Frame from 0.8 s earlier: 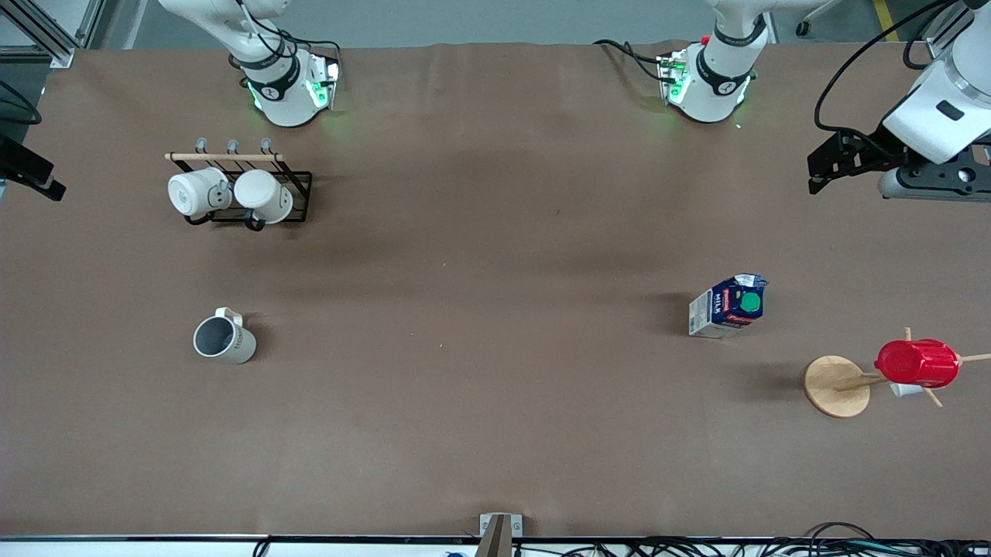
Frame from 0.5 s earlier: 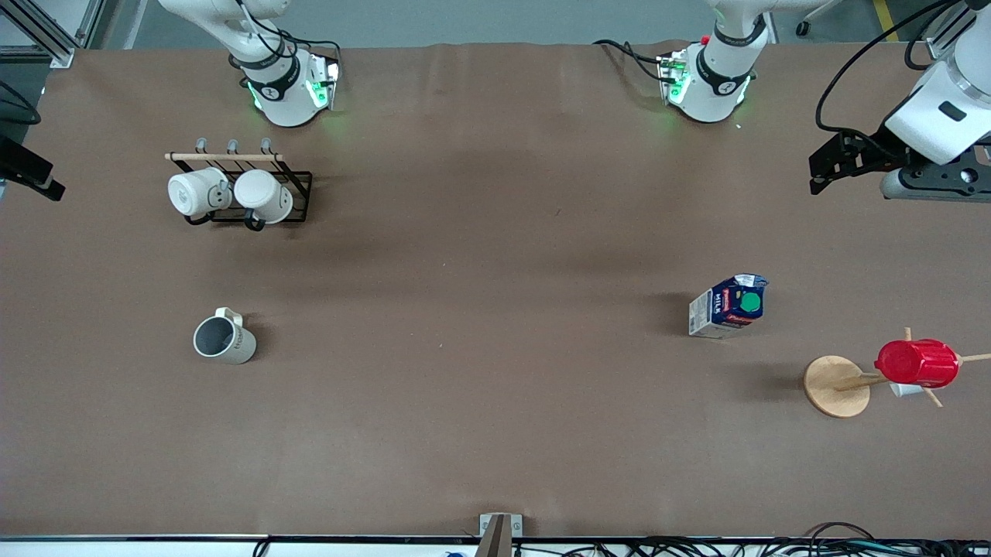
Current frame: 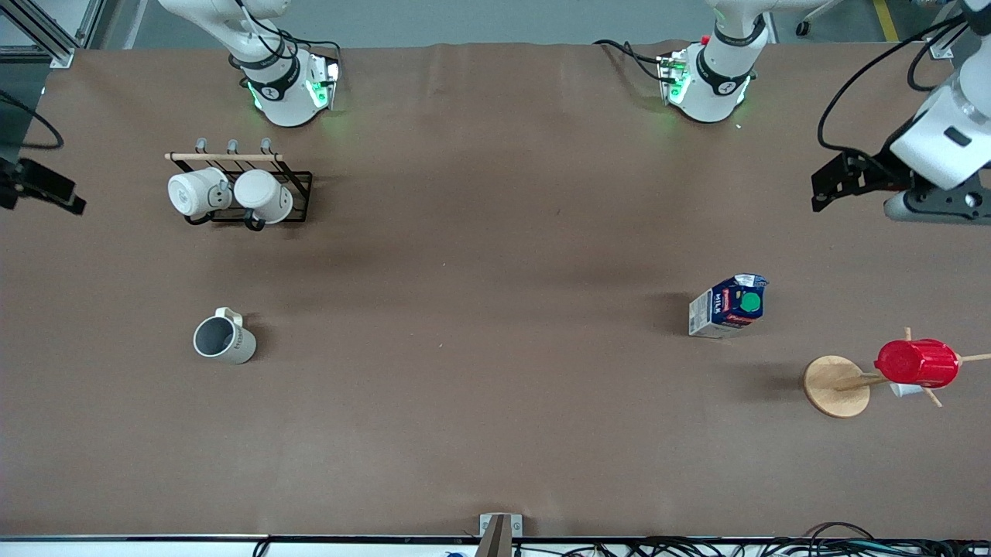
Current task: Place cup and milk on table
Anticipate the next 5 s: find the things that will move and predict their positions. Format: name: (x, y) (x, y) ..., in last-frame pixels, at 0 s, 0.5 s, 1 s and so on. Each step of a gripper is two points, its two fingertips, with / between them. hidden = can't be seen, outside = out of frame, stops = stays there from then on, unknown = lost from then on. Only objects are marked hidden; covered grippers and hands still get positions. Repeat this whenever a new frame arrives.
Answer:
grey mug: (225, 337) (225, 337) (225, 337) (225, 337) (226, 336) (293, 323) (416, 303) (477, 303) (493, 303) stops
blue and white milk carton: (726, 306) (726, 306) (726, 306) (726, 306) (726, 306) (727, 308) (721, 307) (673, 296) (609, 282) (555, 275) (538, 277)
robot's left gripper: (817, 208)/(884, 212) (782, 279)/(840, 283) (744, 297)/(795, 302) (733, 294)/(780, 298) (733, 294)/(768, 297) (739, 296)/(757, 297) (733, 296)/(751, 298) (687, 283)/(706, 283) (615, 262)/(633, 261) (552, 256)/(570, 253) (534, 261)/(551, 258)
robot's right gripper: (19, 205)/(82, 210) (108, 298)/(157, 303) (164, 330)/(208, 331) (184, 335)/(220, 335) (202, 337)/(206, 337) (240, 323)/(242, 324) (401, 293)/(403, 294) (472, 297)/(473, 298) (477, 291)/(482, 294) (418, 284)/(454, 306) (218, 278)/(268, 303)

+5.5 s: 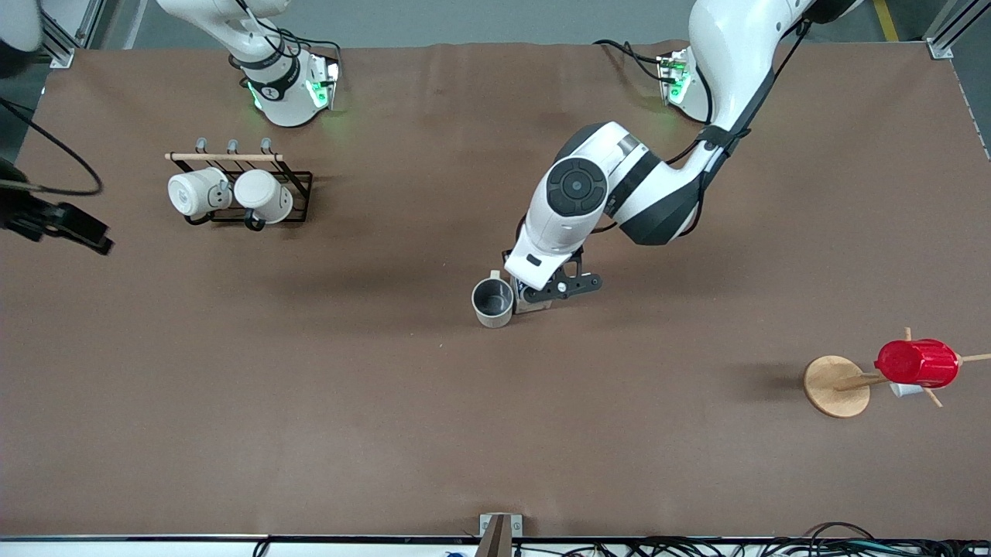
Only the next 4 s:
robot's left gripper: (527, 268)/(544, 265) (518, 268)/(546, 263) (520, 281)/(567, 273) (583, 284)/(636, 275) (680, 253)/(744, 248) (754, 236)/(823, 234) (802, 183)/(866, 183) (801, 162)/(865, 162) unknown
robot's right gripper: (42, 236)/(105, 248) (11, 230)/(79, 237) (26, 224)/(89, 235) (21, 223)/(86, 230) (18, 222)/(85, 227) (14, 205)/(80, 212) stops

